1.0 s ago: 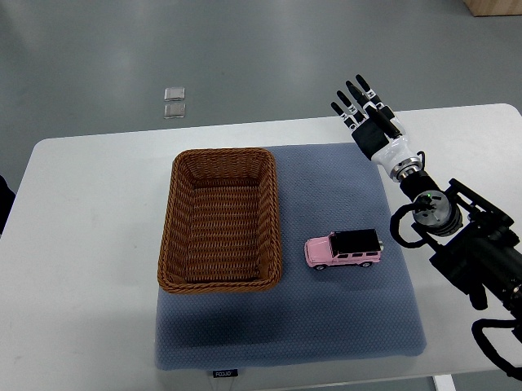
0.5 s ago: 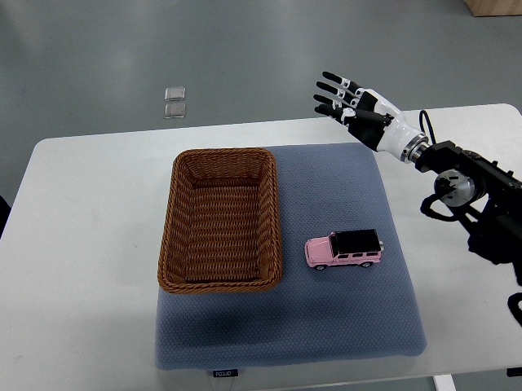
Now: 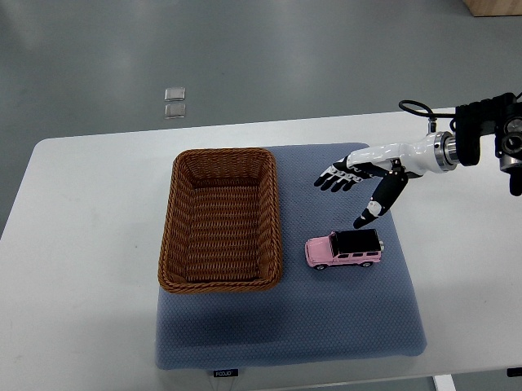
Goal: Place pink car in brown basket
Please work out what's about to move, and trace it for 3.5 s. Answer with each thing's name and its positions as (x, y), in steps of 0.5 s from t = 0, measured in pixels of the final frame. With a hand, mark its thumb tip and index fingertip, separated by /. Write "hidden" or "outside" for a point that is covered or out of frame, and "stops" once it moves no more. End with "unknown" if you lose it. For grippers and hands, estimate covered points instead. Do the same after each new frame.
pink toy car with black roof: (344, 249) (344, 249) (343, 253) (320, 245) (282, 229) (244, 214) (225, 214) (223, 218)
black and white robot hand: (356, 226)/(316, 184) (360, 256)/(324, 213) (360, 264)/(330, 230) (336, 257)/(309, 227) (294, 241)/(271, 212) (253, 225)/(232, 197) (240, 221)/(217, 186) (238, 158)/(223, 115)

